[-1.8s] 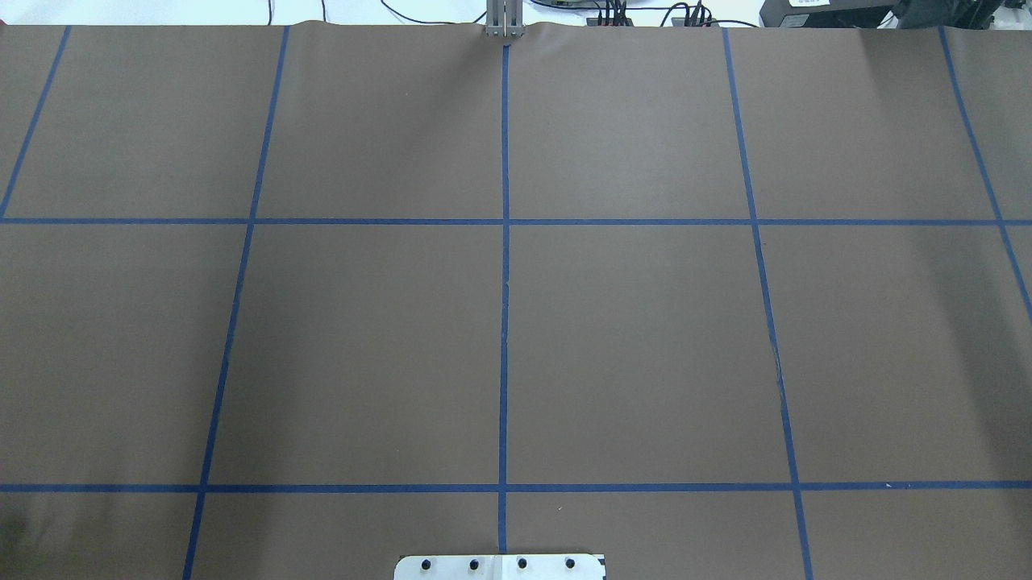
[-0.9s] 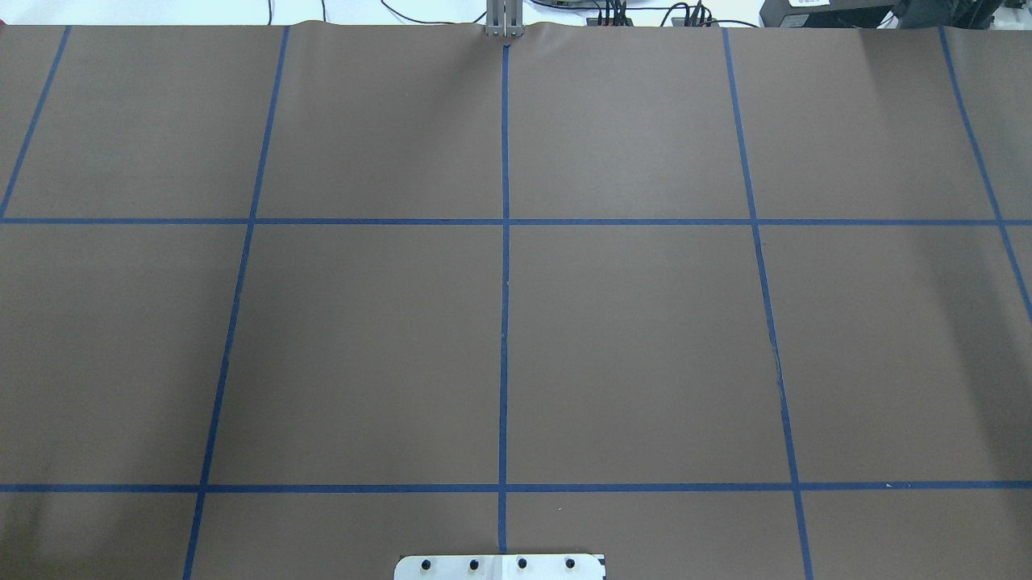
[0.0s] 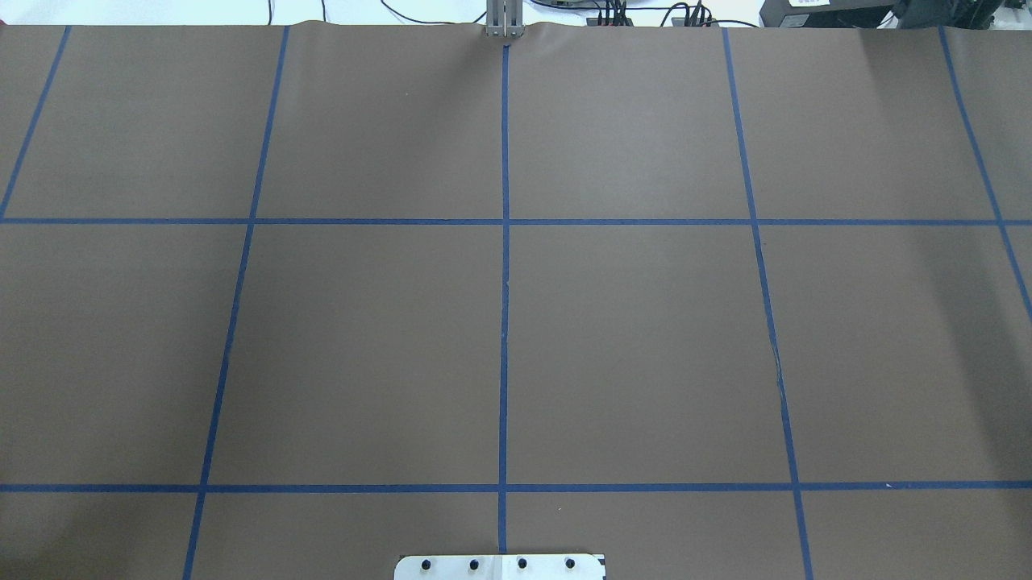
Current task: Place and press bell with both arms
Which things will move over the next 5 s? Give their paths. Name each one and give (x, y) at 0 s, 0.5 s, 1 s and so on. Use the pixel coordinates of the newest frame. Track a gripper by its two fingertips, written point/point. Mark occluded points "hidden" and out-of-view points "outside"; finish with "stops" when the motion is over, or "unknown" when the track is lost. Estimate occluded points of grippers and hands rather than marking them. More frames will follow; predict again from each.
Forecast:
robot's left gripper: outside outside outside outside outside outside outside outside outside/(87, 568) (125, 497)/(172, 459) (210, 350)/(263, 335)

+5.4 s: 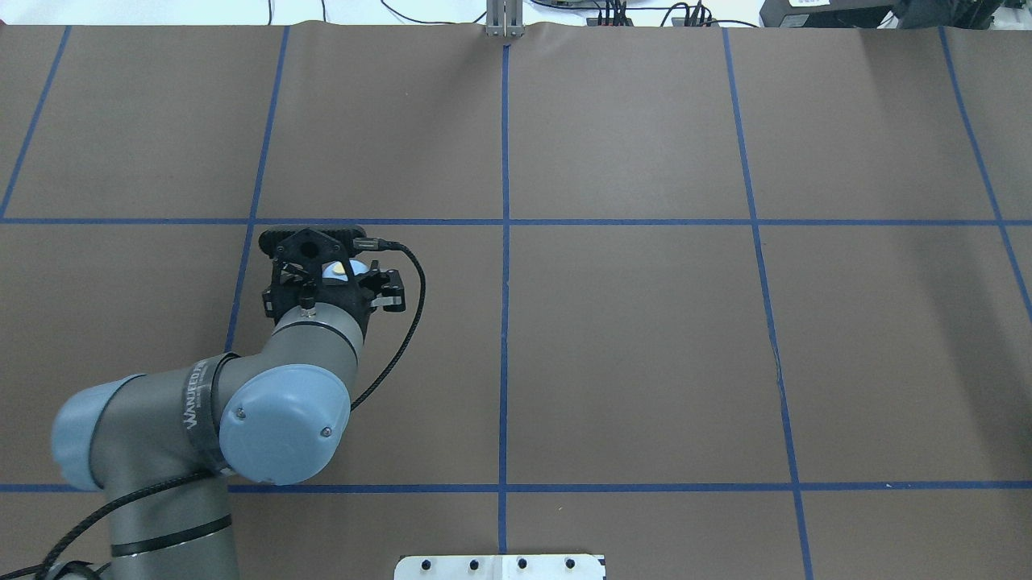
light blue bell: (343, 279) (427, 255) (491, 231) (510, 216) (509, 222) stops
robot's left gripper: (321, 268)/(370, 266) (420, 229)/(463, 234) (481, 208)/(520, 213) (497, 194)/(534, 201) (496, 197)/(532, 204) (499, 198)/(534, 205) (497, 199)/(532, 206) (497, 199)/(533, 206) (487, 195)/(540, 206) (475, 158)/(529, 168) (426, 108)/(481, 119)

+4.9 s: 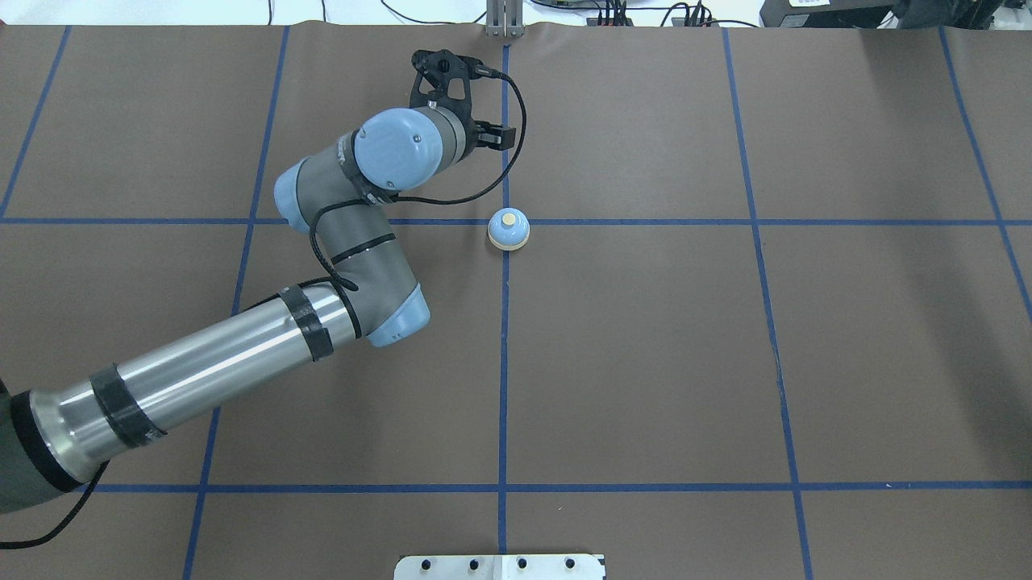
robot's left gripper: (443, 120)/(497, 130) (365, 98)/(418, 113) (240, 99)/(292, 119) (113, 106)/(166, 129) (38, 125)/(93, 149) (5, 142)/(60, 165) outside/(15, 170) outside outside stops
robot's right gripper: outside outside (873, 116)/(937, 114) (695, 139)/(762, 145) (571, 160)/(636, 167) (526, 179)/(564, 183) (520, 202)/(520, 202) (509, 203)/(509, 203) (511, 207)/(511, 207) stops

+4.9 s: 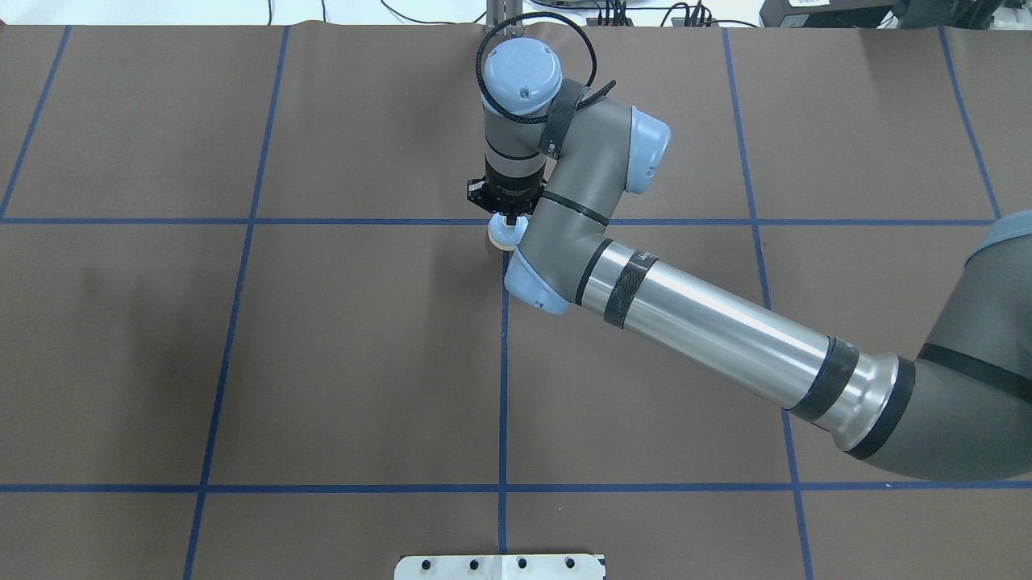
robot's right gripper: (511, 217)/(511, 217) (508, 193)/(509, 193) (615, 190)/(667, 192) (765, 204)/(823, 194) (925, 221)/(980, 206) outside outside outside outside outside outside

